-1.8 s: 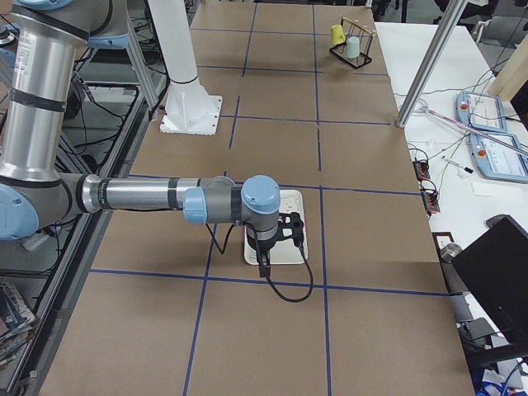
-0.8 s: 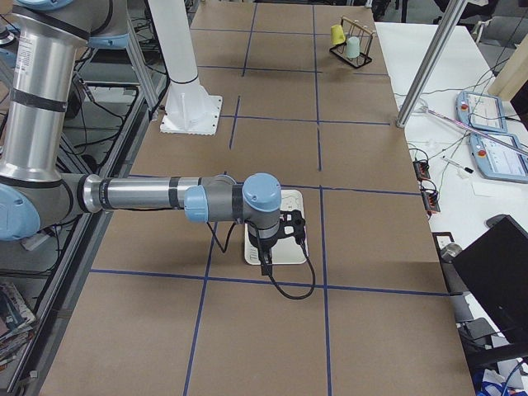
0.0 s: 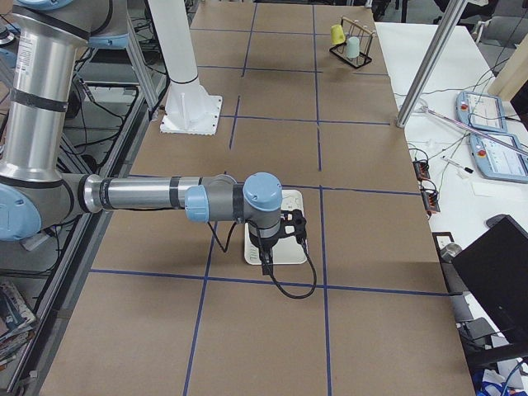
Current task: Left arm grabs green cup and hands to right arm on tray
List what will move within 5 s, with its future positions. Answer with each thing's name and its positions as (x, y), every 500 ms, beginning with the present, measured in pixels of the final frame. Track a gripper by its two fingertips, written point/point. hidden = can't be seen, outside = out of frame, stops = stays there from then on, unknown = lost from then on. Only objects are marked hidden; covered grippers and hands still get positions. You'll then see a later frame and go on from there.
pale green cup: (352, 47) (352, 47) (352, 47) (352, 47) (352, 47) (352, 47) (352, 47) (352, 47) (352, 47) (351, 38) (350, 28)
robot's left gripper: outside (335, 10)/(333, 16) (352, 26)/(351, 35) (359, 37)/(359, 48) (359, 40)/(359, 51) (358, 40)/(357, 51) (357, 41)/(356, 51) (356, 42)/(355, 53) (353, 45)/(353, 54) (355, 42)/(355, 48) (355, 25)/(355, 32)

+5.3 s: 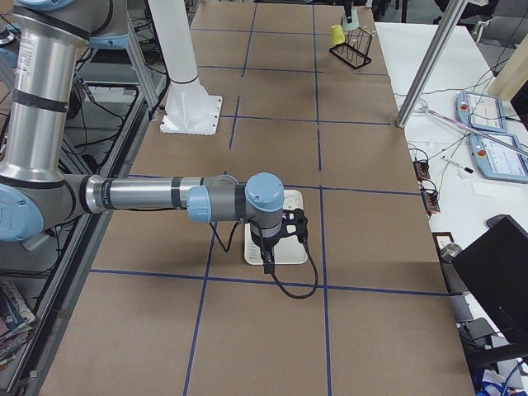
pale green cup: (350, 21) (340, 33) (327, 44) (311, 53) (295, 56) (280, 60) (269, 60) (259, 60) stops
robot's left gripper: (351, 19)/(352, 25) (340, 32)/(342, 36) (327, 45)/(330, 47) (310, 56)/(313, 54) (294, 61)/(297, 56) (279, 64)/(281, 57) (267, 61)/(269, 50) (257, 64)/(259, 52) stops
robot's right gripper: (264, 240)/(268, 268) (275, 218)/(278, 245) (287, 183)/(289, 209) (292, 146)/(294, 171) (284, 106)/(285, 130) (266, 73)/(267, 96) (256, 57)/(257, 77) (261, 53)/(261, 73) (265, 46)/(265, 67) (262, 48)/(261, 68) (259, 48)/(257, 68)

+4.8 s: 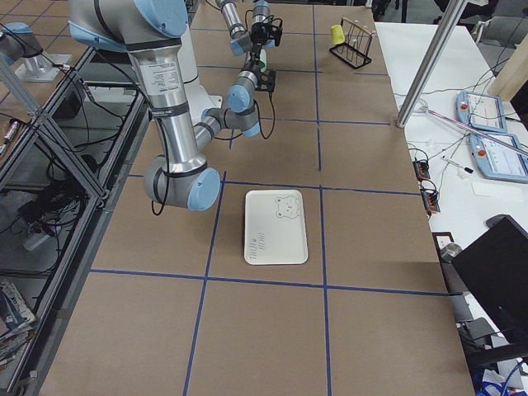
pale green cup: (257, 59) (257, 59) (257, 59) (257, 59) (257, 59) (257, 59) (260, 62) (264, 65) (267, 69) (280, 89) (299, 121)
robot's left gripper: (257, 66)/(259, 54) (257, 66)/(259, 54) (257, 66)/(259, 54) (257, 65)/(259, 54) (257, 65)/(259, 53) (257, 64)/(259, 52) (258, 65)/(261, 48) (266, 66)/(270, 50) (293, 65)/(298, 52) (312, 62)/(318, 58) (320, 38)/(321, 43)
robot's right gripper: (260, 49)/(258, 69) (259, 47)/(257, 66) (259, 49)/(259, 60) (259, 52)/(259, 57) (259, 51)/(259, 57) (259, 53)/(259, 55) (259, 53)/(259, 54) (259, 53)/(258, 53) (262, 58)/(262, 59) (283, 82)/(283, 83) (300, 116)/(300, 117)

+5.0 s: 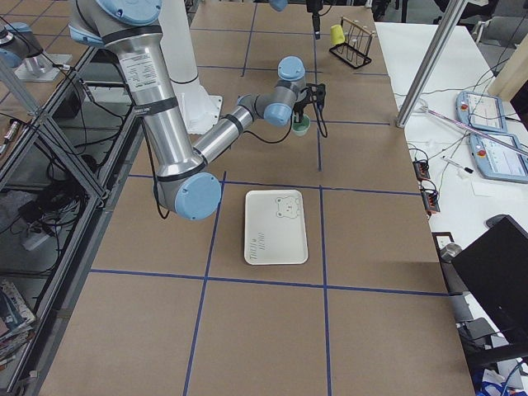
pale green cup: (301, 125) (294, 152) (287, 180) (285, 200) (286, 211) (286, 215) stops
robot's left gripper: (319, 35)/(319, 41) (311, 8)/(306, 17) outside outside stops
robot's right gripper: (300, 118)/(300, 119) (291, 145)/(291, 146) (284, 179)/(285, 180) (280, 190)/(281, 191) (285, 203)/(285, 204) (283, 206)/(284, 212) (282, 193)/(285, 213) (278, 211)/(285, 234) (255, 235)/(259, 262) (253, 239)/(256, 266) (253, 239)/(256, 266)

